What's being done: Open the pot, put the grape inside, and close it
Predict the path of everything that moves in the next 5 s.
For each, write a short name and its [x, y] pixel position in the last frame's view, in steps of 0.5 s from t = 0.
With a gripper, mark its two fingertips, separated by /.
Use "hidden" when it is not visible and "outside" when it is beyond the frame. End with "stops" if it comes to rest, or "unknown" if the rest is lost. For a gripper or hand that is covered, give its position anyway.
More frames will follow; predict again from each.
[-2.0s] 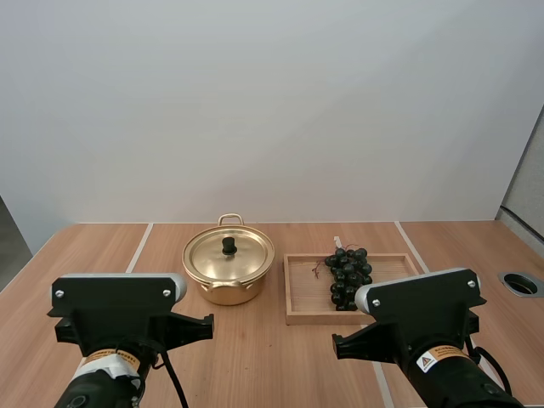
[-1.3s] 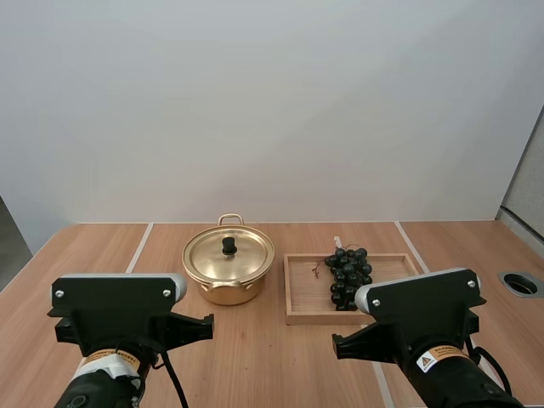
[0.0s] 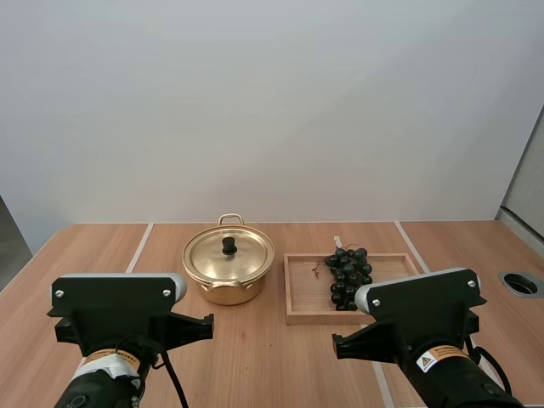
robot's left gripper: [159, 289]/[159, 289] [159, 284]/[159, 284] [120, 172]/[120, 172] [126, 143]/[126, 143] [154, 184]/[154, 184] [155, 181]/[155, 181] [170, 184]/[210, 201] [197, 195]/[233, 212] [213, 222]/[244, 236] [215, 223]/[245, 236] [217, 234]/[246, 246]
robot's right gripper: [379, 300]/[379, 300] [387, 273]/[388, 273] [413, 172]/[413, 172] [384, 117]/[384, 117] [354, 145]/[354, 145] [356, 144]/[356, 144] [344, 142]/[380, 130] [342, 173]/[381, 159] stops

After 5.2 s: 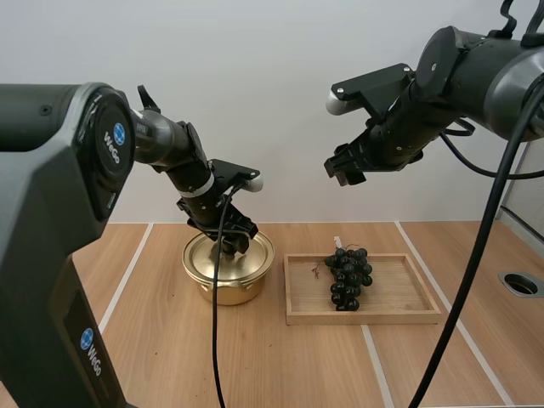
gold pot lid with black knob: [229, 253] [228, 226] [227, 191] [217, 103] [211, 51] [215, 34] [218, 35] [220, 36] [224, 34] [229, 23] [210, 4]
bunch of dark grapes: [348, 276] [348, 276] [348, 276] [348, 276] [348, 276] [348, 276] [348, 276] [348, 276] [350, 270] [354, 235] [341, 201]
robot's left gripper: [218, 235]/[245, 246] [227, 240]/[237, 244] [225, 178]/[237, 184] [213, 81]/[228, 88] [195, 23]/[215, 32] [206, 6]/[227, 15] [207, 7]/[228, 16] [207, 8]/[228, 17] [211, 8]/[232, 16] outside outside
robot's right gripper: [341, 175]/[381, 161] [341, 176]/[381, 163] [349, 182]/[390, 169] [348, 201]/[387, 191] [341, 230]/[378, 222] [338, 250]/[372, 244] [332, 266]/[365, 261] [334, 271]/[357, 268] [334, 267]/[355, 265] [339, 219]/[358, 215] [326, 181]/[346, 177]

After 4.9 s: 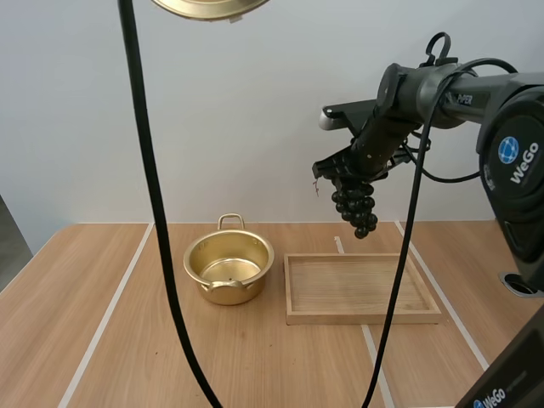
bunch of dark grapes: [354, 202] [291, 197] [254, 212] [243, 229] [236, 244] [232, 253] [230, 258] [228, 263] stops
robot's right gripper: [335, 185]/[355, 182] [272, 178]/[290, 172] [233, 195]/[250, 187] [217, 211]/[234, 205] [215, 229]/[231, 223] [216, 250]/[232, 243] [217, 256]/[233, 249] [220, 271]/[236, 265] [221, 272]/[237, 265] [214, 277]/[243, 264] [212, 246]/[241, 232]

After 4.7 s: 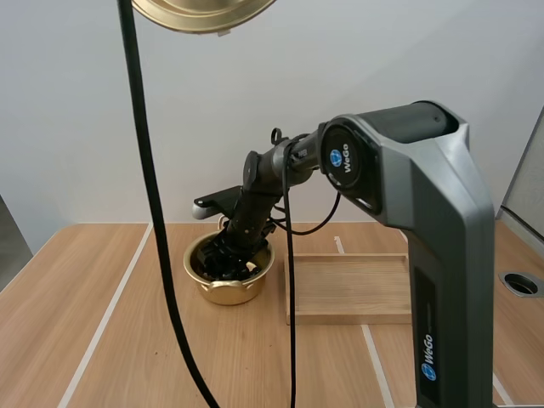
gold pot lid with black knob: [204, 9] [202, 9] [200, 8] [200, 12] [211, 28] [221, 45] [216, 126] [219, 183] [221, 219] [223, 237] [226, 241]
robot's left gripper: outside outside outside outside outside [208, 20]/[228, 25] [208, 112]/[224, 116] [212, 174]/[226, 178] [218, 210]/[230, 213] [220, 223]/[232, 227] [224, 228]/[235, 232]
robot's right gripper: [215, 271]/[243, 258] [210, 229]/[240, 215] [225, 190]/[256, 175] [302, 158]/[337, 148] [368, 118]/[372, 118] [377, 101]/[377, 101] [379, 95]/[379, 95] [378, 100]/[378, 100] [378, 103]/[378, 103] stops

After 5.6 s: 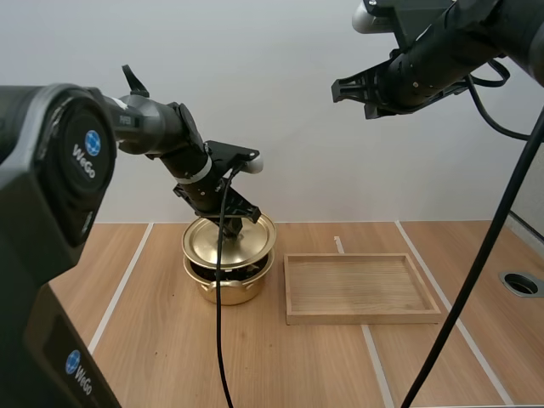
gold pot lid with black knob: [230, 241] [229, 250] stops
robot's left gripper: [227, 224]/[238, 228] [228, 239]/[239, 242] [225, 239]/[236, 243] [224, 240]/[236, 243] [216, 236]/[243, 244] [207, 158]/[237, 169] [199, 86]/[209, 90] [190, 53]/[191, 53] [175, 13]/[175, 14] [135, 72]/[136, 72] [147, 181]/[147, 181]
robot's right gripper: [371, 108]/[371, 108] [371, 108]/[371, 108] [371, 108]/[371, 108] [371, 108]/[371, 108] [371, 108]/[371, 108] [371, 108]/[371, 108] [371, 108]/[371, 108] [371, 108]/[371, 108] [359, 92]/[359, 92] [367, 119]/[367, 119] [367, 198]/[367, 198]

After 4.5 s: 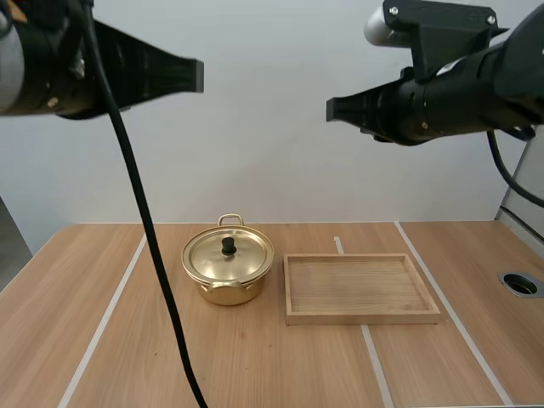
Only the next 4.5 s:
robot's left gripper: [135, 72]/[136, 72] [147, 181]/[147, 181] [135, 229]/[135, 229] [135, 213]/[136, 213] [157, 260]/[157, 260] [161, 284]/[161, 284] [161, 284]/[161, 284] [156, 288]/[157, 288] stops
robot's right gripper: [367, 119]/[367, 119] [367, 198]/[367, 198] [373, 219]/[373, 219] [379, 248]/[379, 248] [378, 289]/[379, 289] [380, 303]/[380, 303] [381, 302]/[381, 302] [382, 302]/[382, 302] [379, 292]/[379, 292] [374, 298]/[374, 298]

